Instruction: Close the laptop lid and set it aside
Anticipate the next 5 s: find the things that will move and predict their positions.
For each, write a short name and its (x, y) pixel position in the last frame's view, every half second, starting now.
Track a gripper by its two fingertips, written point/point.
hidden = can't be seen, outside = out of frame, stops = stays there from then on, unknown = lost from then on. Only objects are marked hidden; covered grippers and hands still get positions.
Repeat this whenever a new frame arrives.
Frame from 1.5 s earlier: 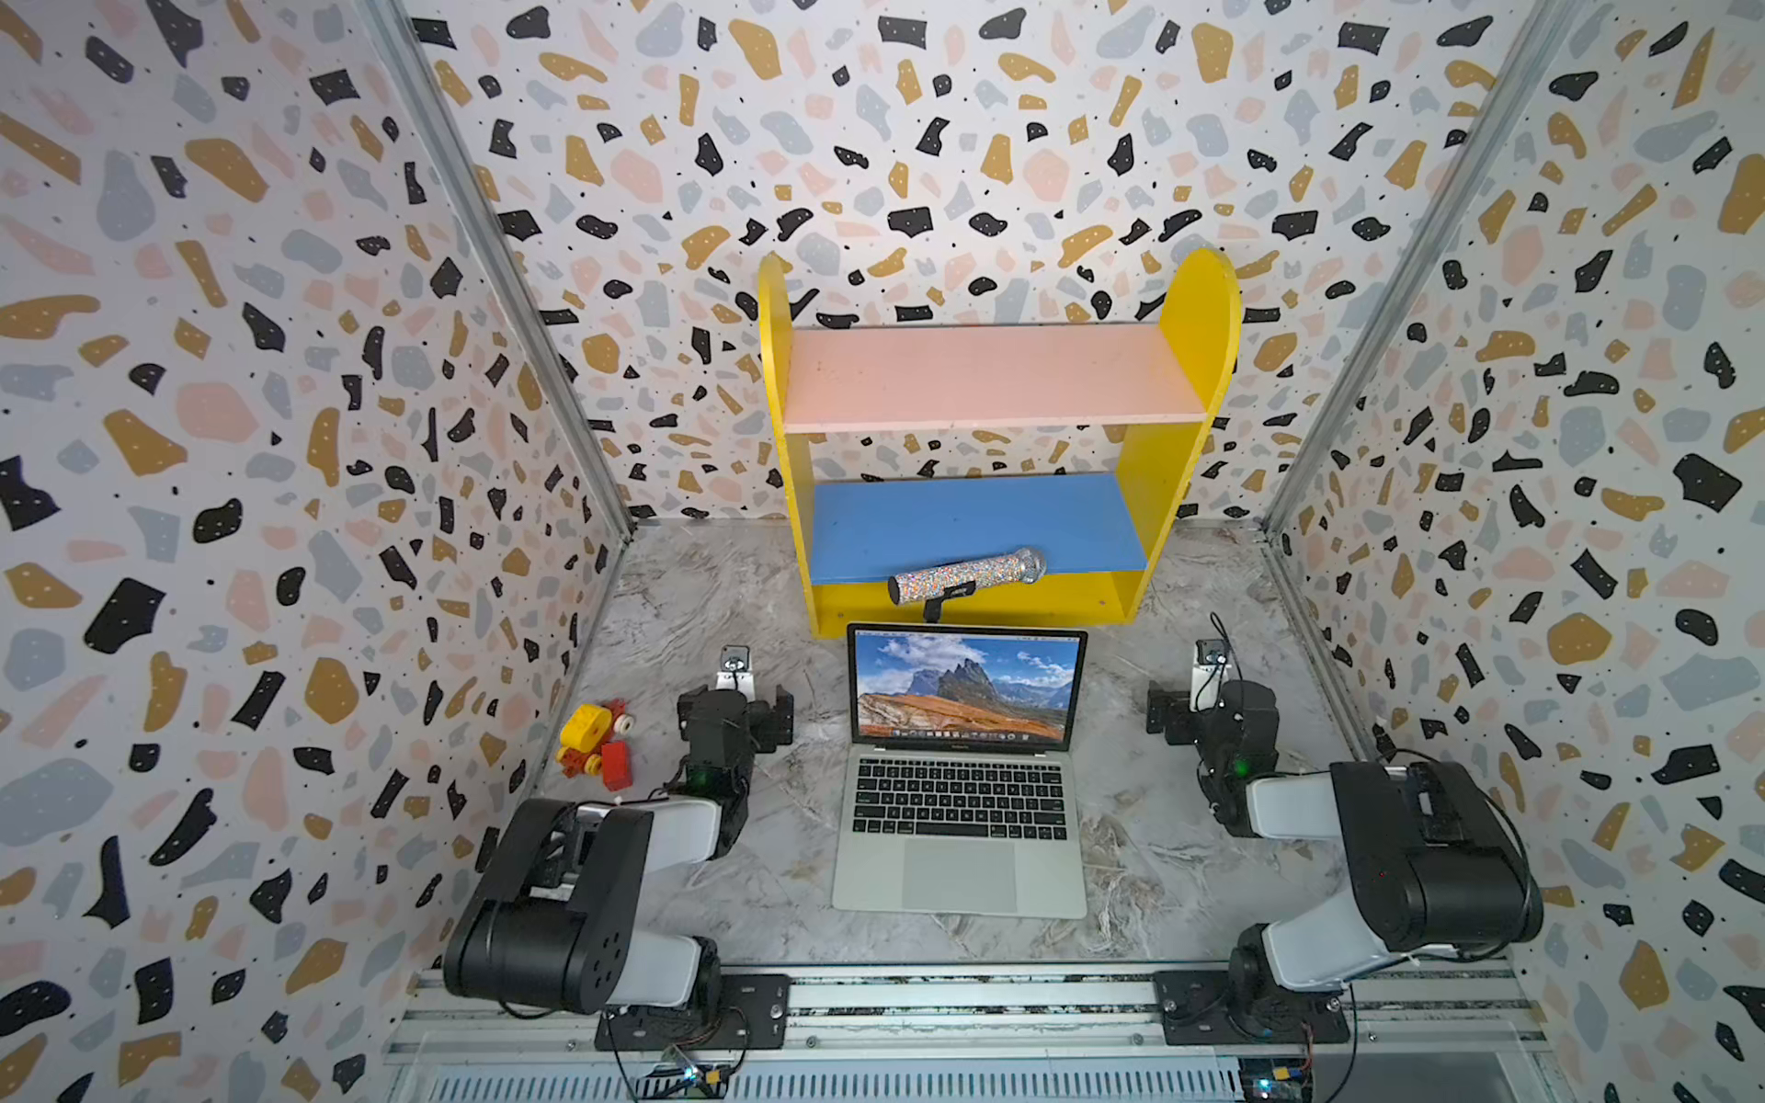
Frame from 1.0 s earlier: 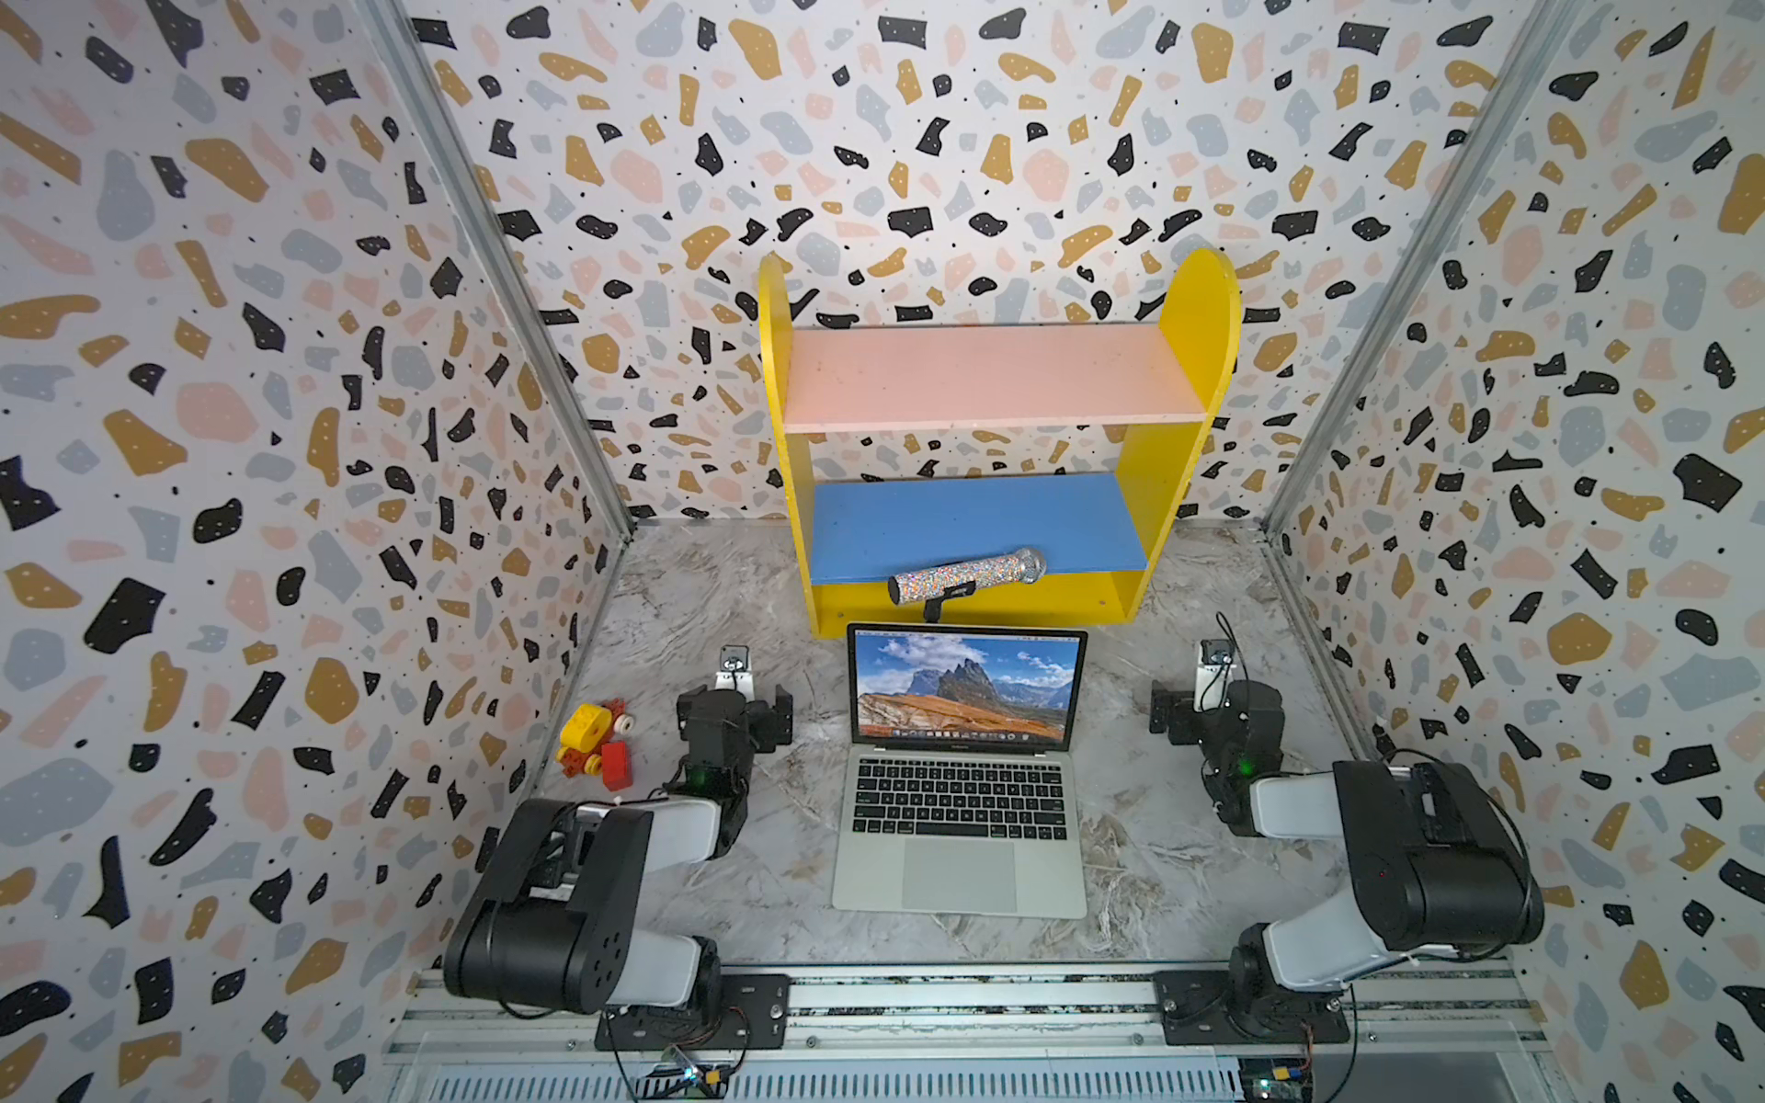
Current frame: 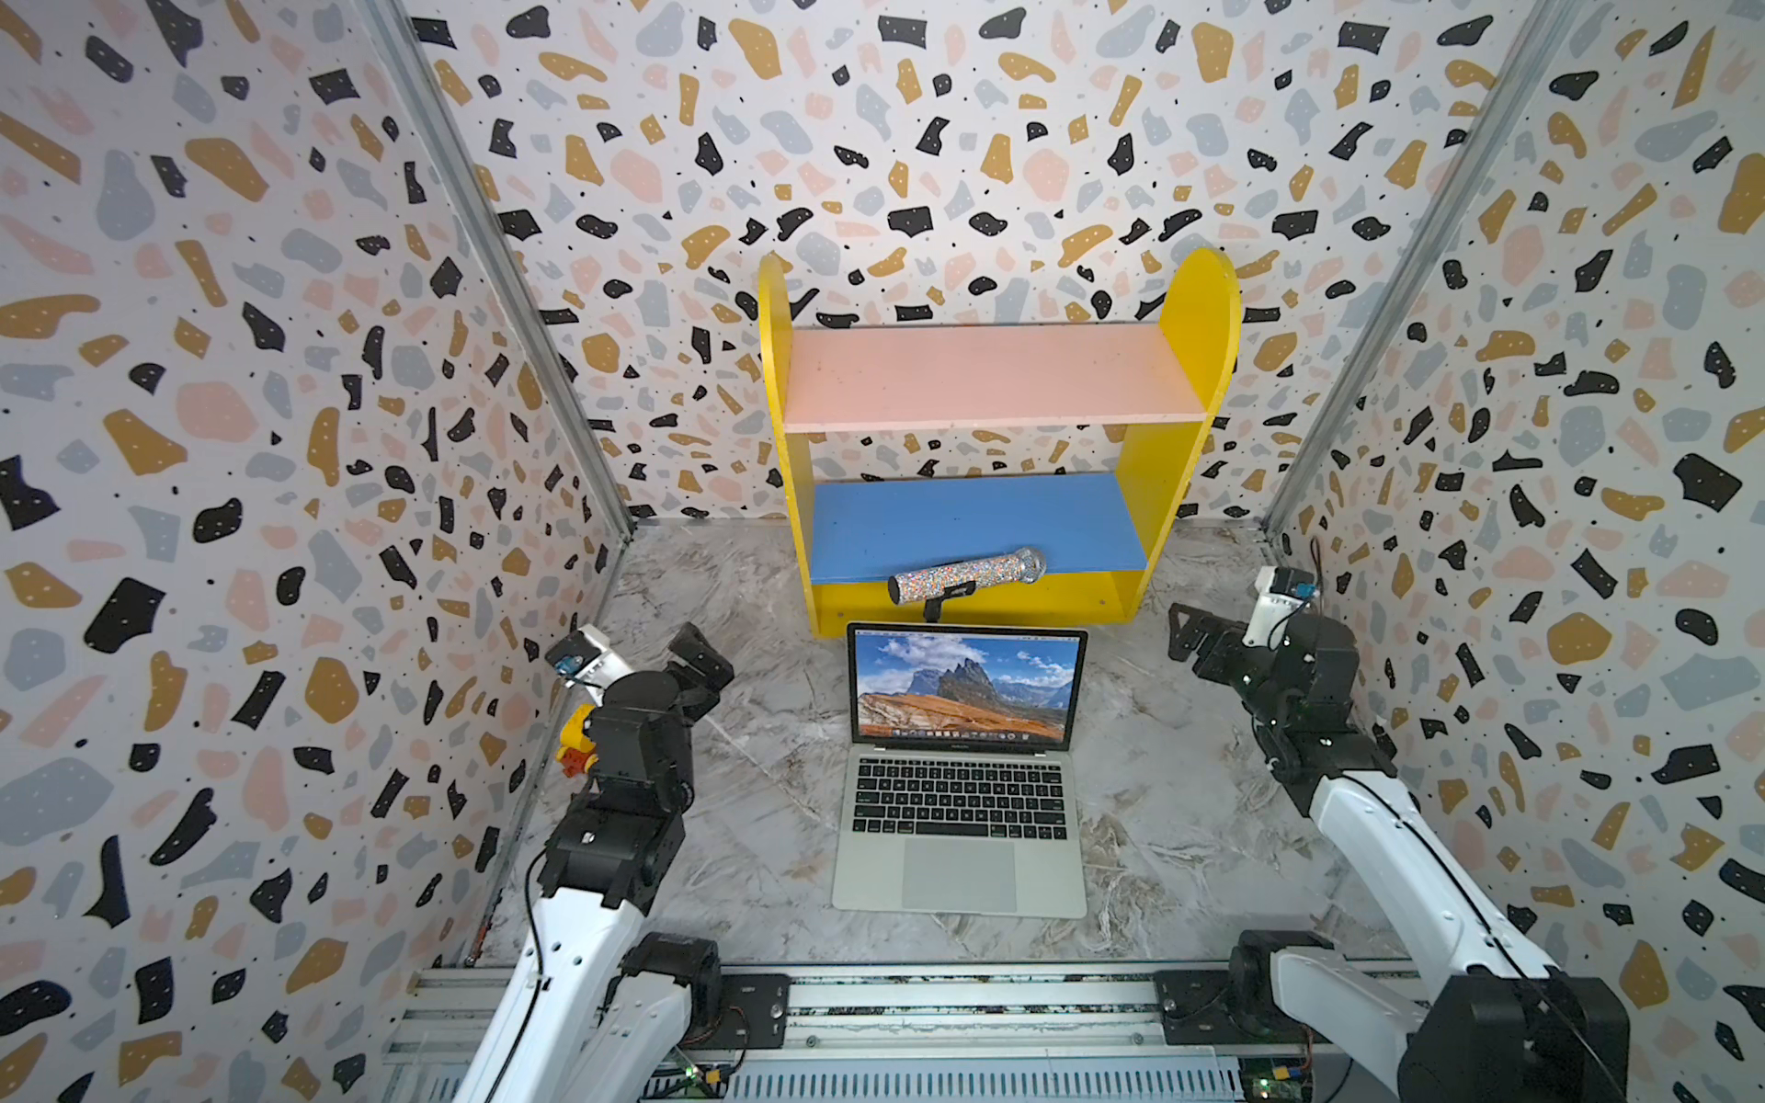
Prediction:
robot's left gripper: (627, 683)/(689, 628) (686, 707)/(745, 662) (727, 746)/(782, 703) (746, 785)/(798, 740) (754, 805)/(806, 761) (765, 849)/(813, 805) (786, 879)/(835, 837) (810, 873)/(841, 847) (818, 865)/(837, 848) stops
robot's right gripper: (1173, 607)/(1236, 627) (1140, 581)/(1167, 604) (1092, 568)/(1124, 576) (1031, 558)/(1056, 555) (1011, 572)/(1015, 571) (998, 580)/(1000, 580) (984, 596)/(987, 595) (984, 615)/(986, 615) (982, 619)/(985, 618) stops

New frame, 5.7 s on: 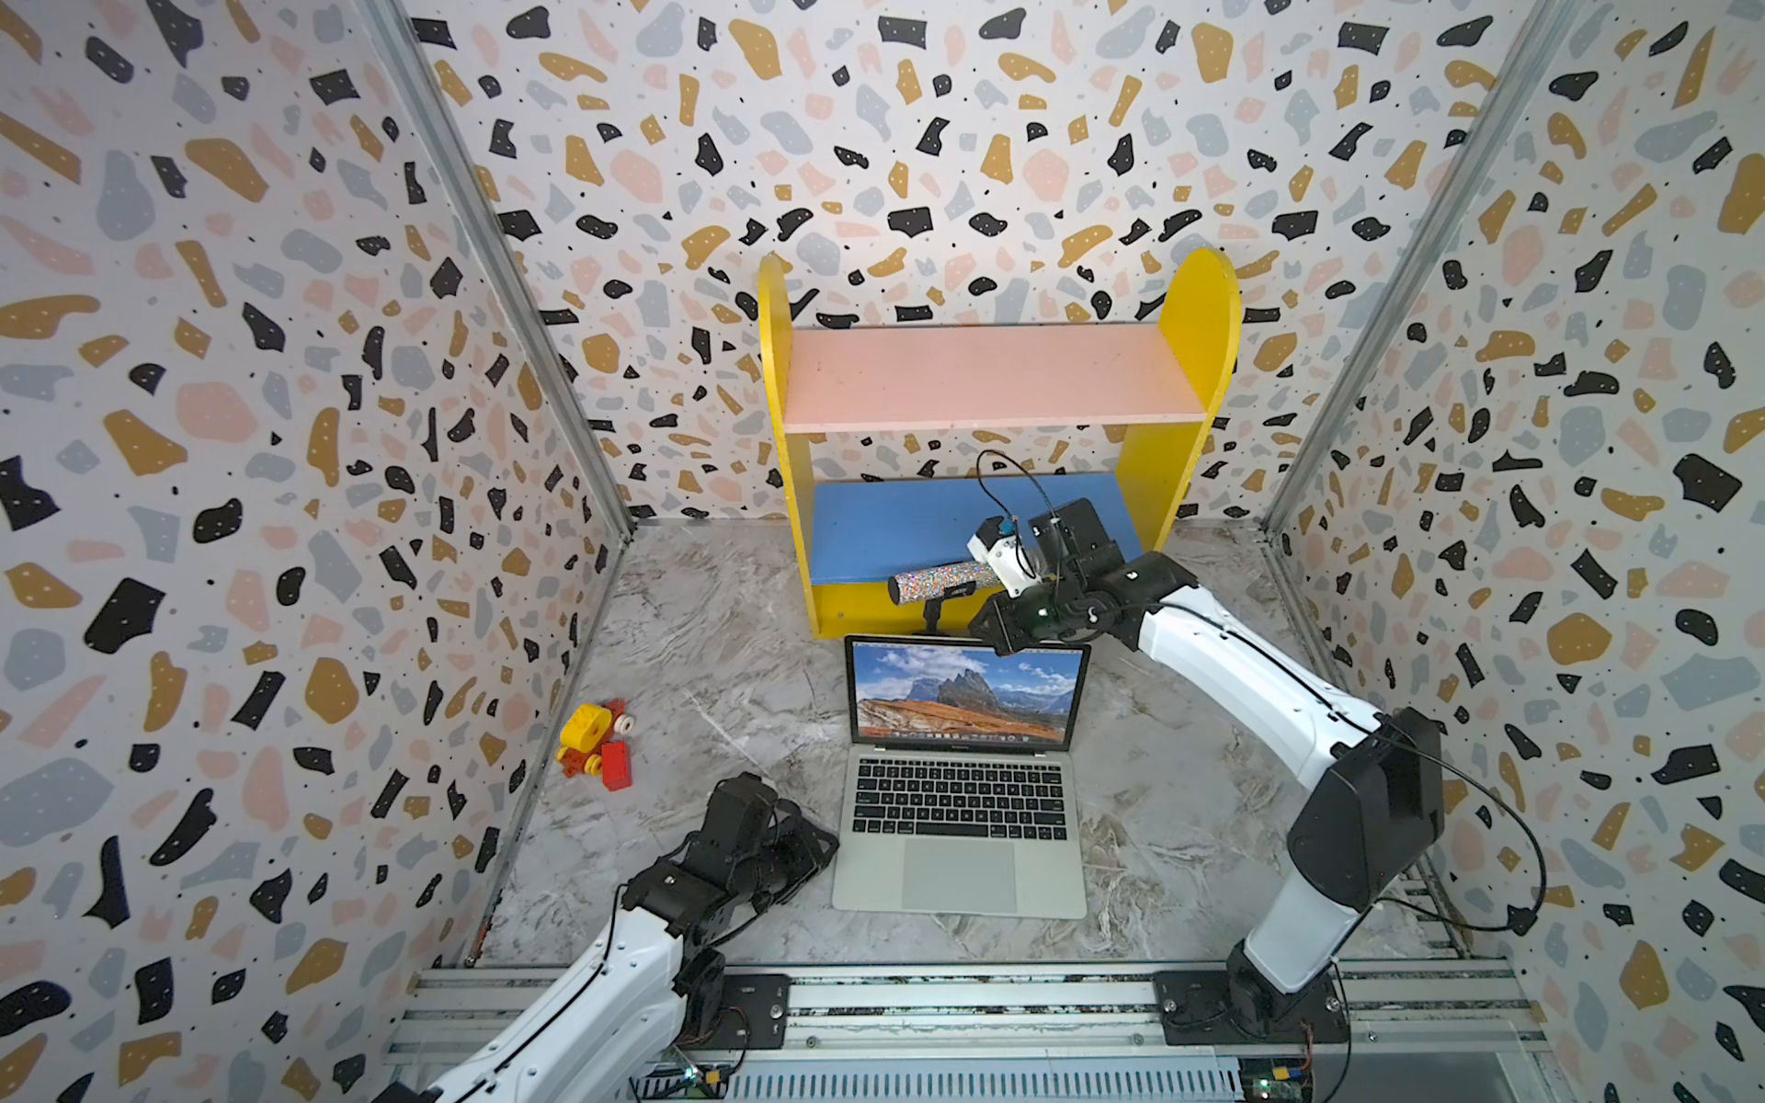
silver laptop: (962, 778) (962, 780) (962, 786) (962, 790) (962, 793) (962, 799) (962, 803) (962, 807) (962, 812) stops
robot's right gripper: (968, 631)/(970, 630) (965, 639)/(967, 638) (965, 650)/(967, 649) (967, 660)/(969, 659) (966, 668)/(968, 667) (966, 681)/(968, 680) (965, 692)/(967, 690) (965, 699)/(968, 698) (964, 704)/(966, 702) (964, 724)/(966, 723) (964, 730)/(965, 729)

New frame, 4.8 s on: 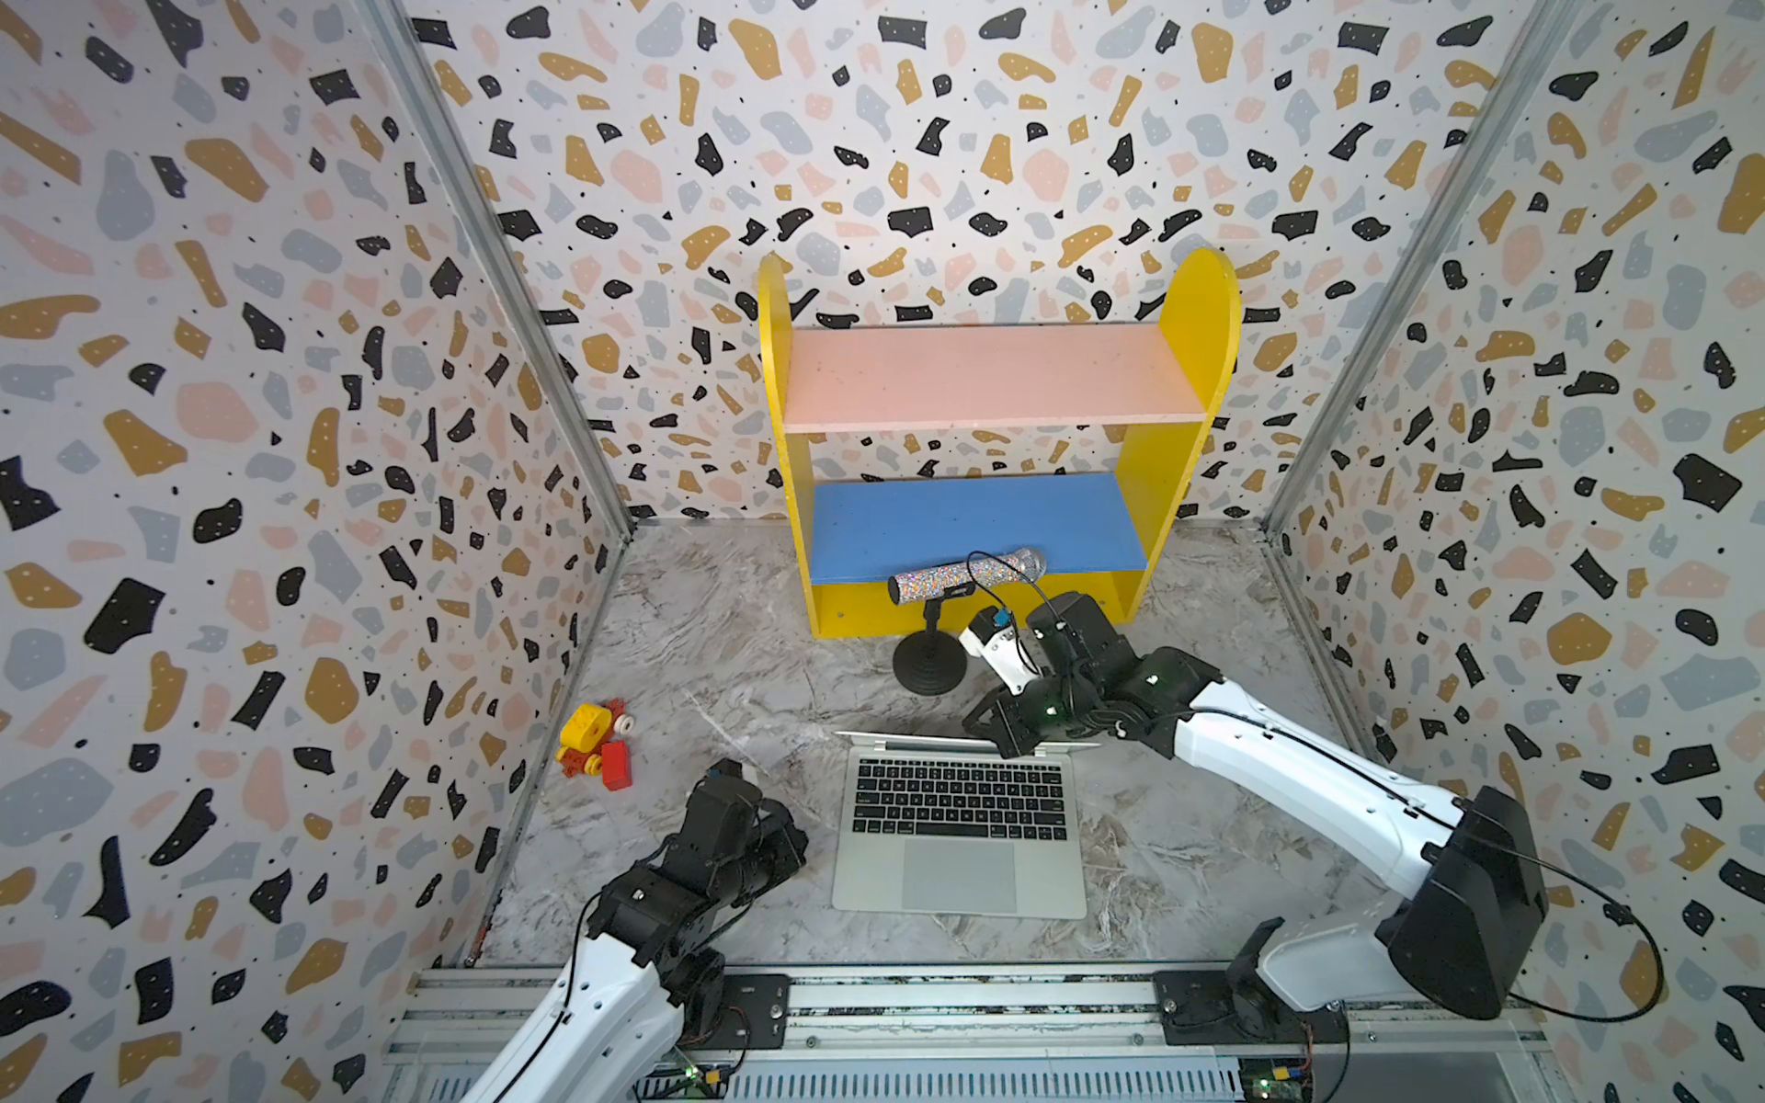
robot's right gripper: (964, 728)/(966, 727) (963, 735)/(965, 733) (961, 741)/(963, 740) (960, 750)/(962, 749) (955, 761)/(957, 759) (953, 771)/(955, 770) (949, 780)/(951, 778) (945, 794)/(946, 792) (943, 809)/(945, 807) (941, 820)/(943, 819) (941, 837)/(943, 836)

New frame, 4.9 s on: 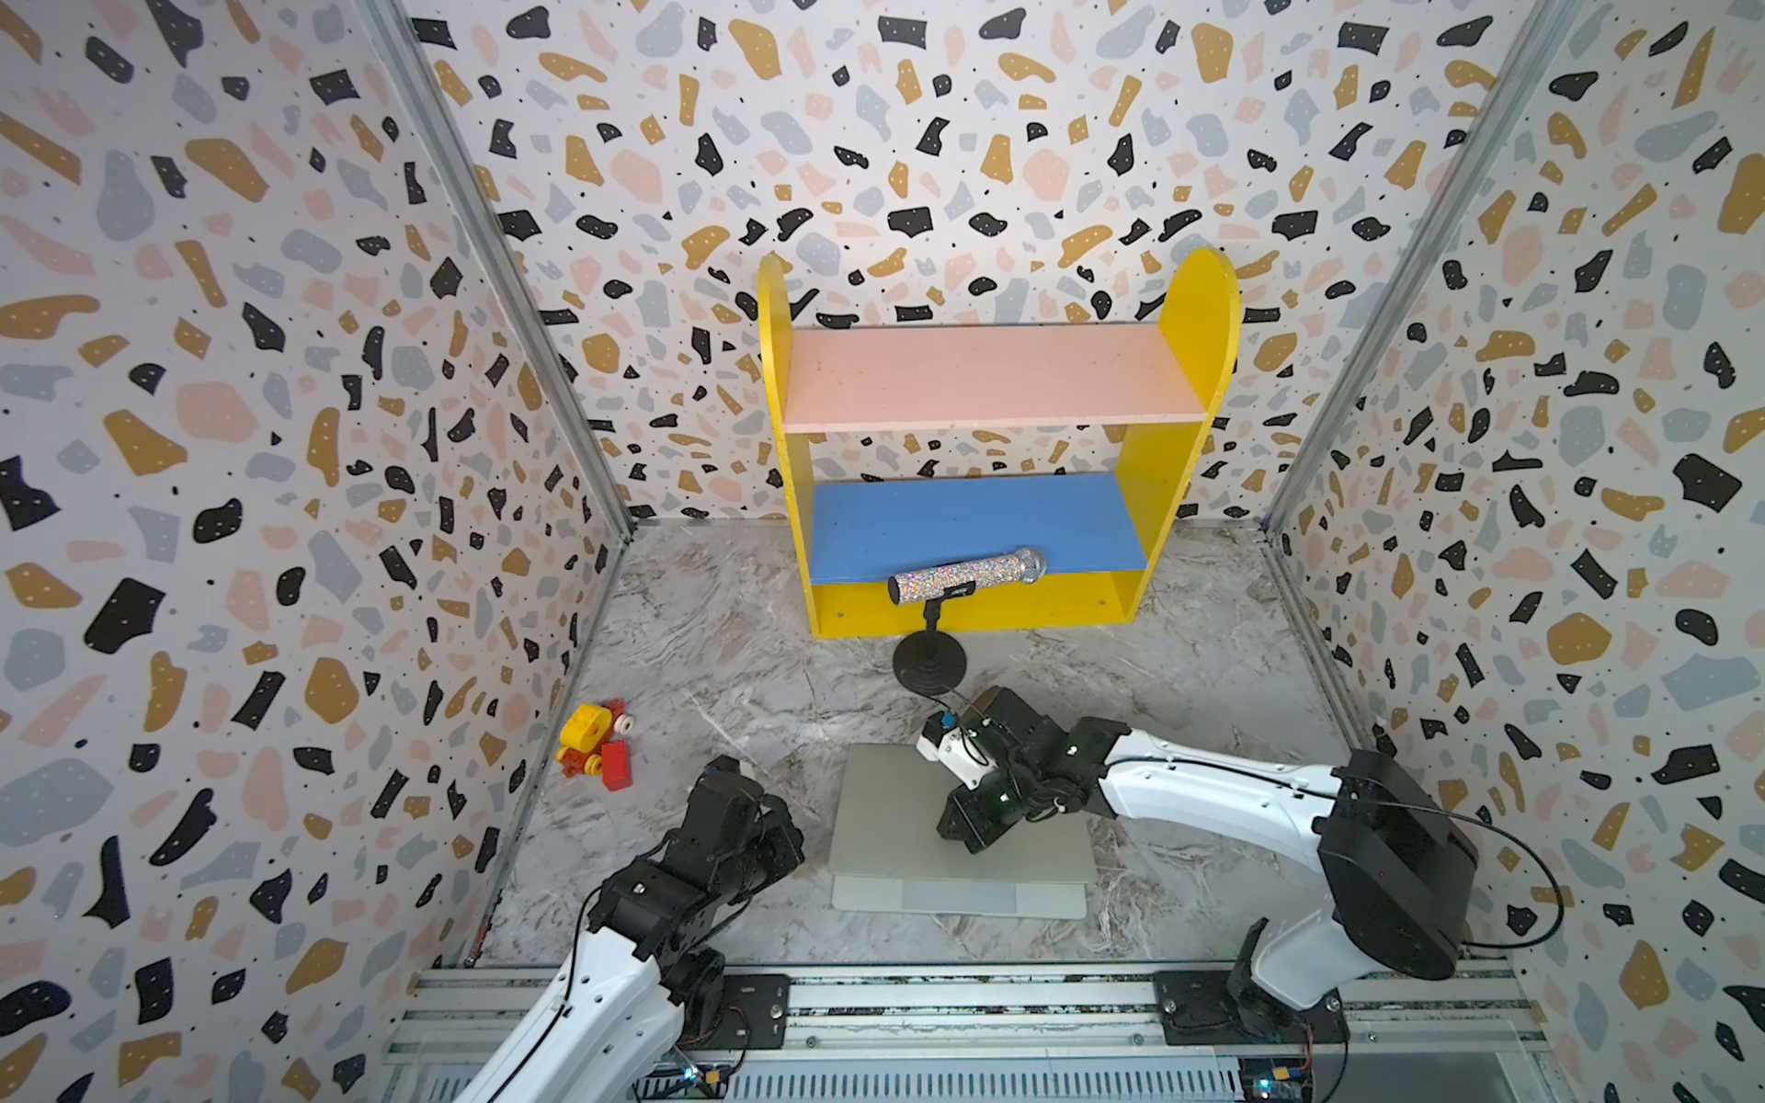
robot's left gripper: (799, 838)/(801, 837) (799, 834)/(801, 833) (799, 833)/(801, 832) (799, 833)/(801, 832) (801, 834)/(803, 832) (811, 829)/(813, 828) (819, 823)/(823, 821) (812, 831)/(835, 818) (817, 833)/(842, 818) (818, 843)/(843, 828) (823, 847)/(847, 832)
robot's right gripper: (941, 834)/(943, 832) (940, 841)/(942, 840) (943, 853)/(945, 851) (951, 864)/(953, 863) (959, 863)/(962, 861) (994, 841)/(1012, 827) (1041, 845)/(1103, 812) (1076, 838)/(1141, 832) (1072, 852)/(1132, 862) (1059, 849)/(1101, 867) (1057, 842)/(1091, 861)

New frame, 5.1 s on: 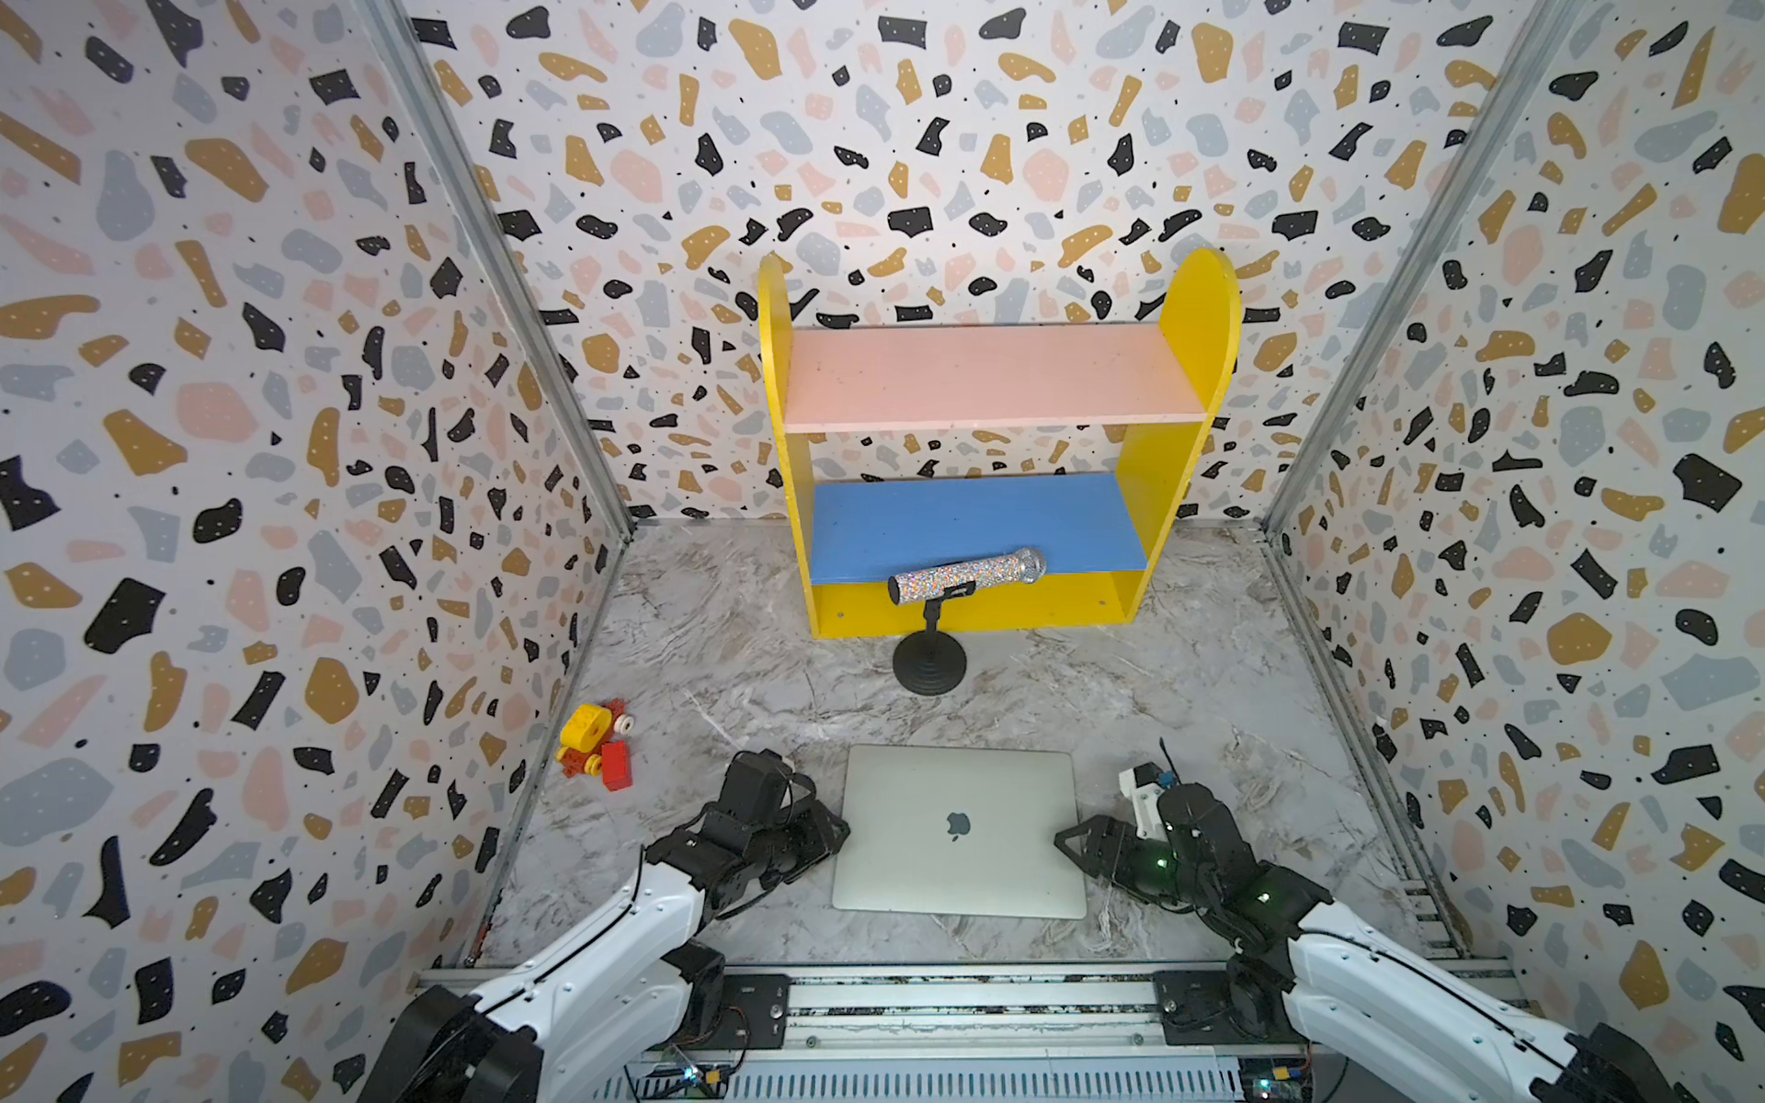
silver laptop: (960, 830) (960, 830) (957, 827) (959, 830) (960, 826) (965, 813) (972, 802) (975, 799) (978, 797) (979, 794) (993, 776)
robot's left gripper: (825, 845)/(847, 830) (834, 837)/(854, 824) (836, 837)/(852, 826) (838, 838)/(851, 828) (839, 837)/(850, 827) (848, 822)/(857, 813) (849, 826)/(857, 817) (848, 821)/(858, 810) (856, 796)/(866, 784) stops
robot's right gripper: (1057, 841)/(1089, 860) (1053, 834)/(1080, 853) (1054, 832)/(1078, 848) (1060, 835)/(1080, 852) (1061, 833)/(1078, 852) (1062, 816)/(1071, 830) (1063, 809)/(1067, 818) (1064, 799)/(1067, 806) (1068, 801)/(1071, 807) (1069, 797)/(1072, 803) (1082, 783)/(1085, 790)

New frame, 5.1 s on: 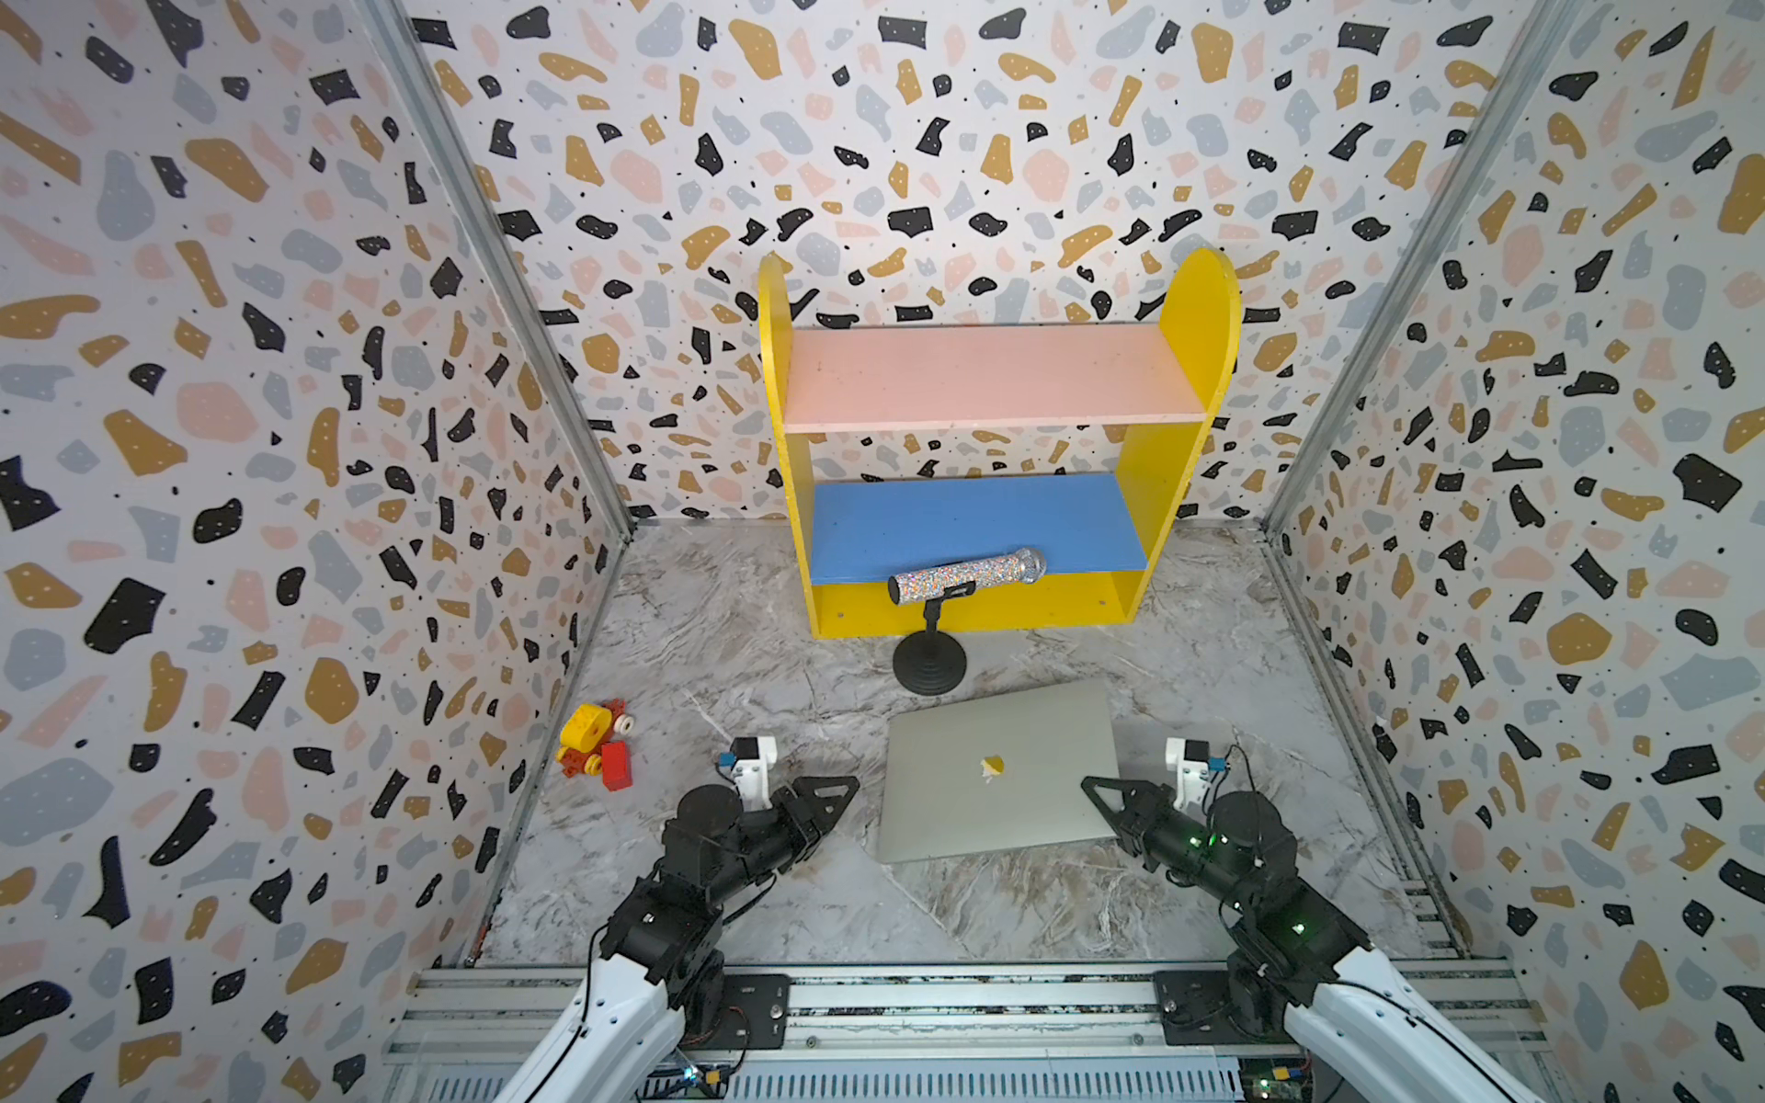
silver laptop: (996, 772) (993, 742) (985, 714) (979, 709) (979, 670) (979, 631) (980, 589) (982, 559) (983, 540) (985, 520) (985, 505)
robot's left gripper: (842, 800)/(856, 782) (843, 804)/(854, 788) (848, 783)/(856, 767) (854, 762)/(856, 755) (847, 723)/(847, 719) (843, 679)/(844, 675) (843, 637)/(845, 632) (845, 603)/(848, 597) (847, 584)/(850, 578) (847, 558)/(849, 552) (848, 548)/(850, 542)
robot's right gripper: (1084, 781)/(1087, 788) (1085, 756)/(1086, 763) (1083, 732)/(1083, 740) (1082, 725)/(1081, 733) (1085, 689)/(1084, 697) (1087, 649)/(1087, 657) (1085, 607)/(1085, 616) (1085, 574)/(1085, 584) (1089, 559)/(1089, 568) (1094, 535)/(1093, 545) (1093, 523)/(1092, 533)

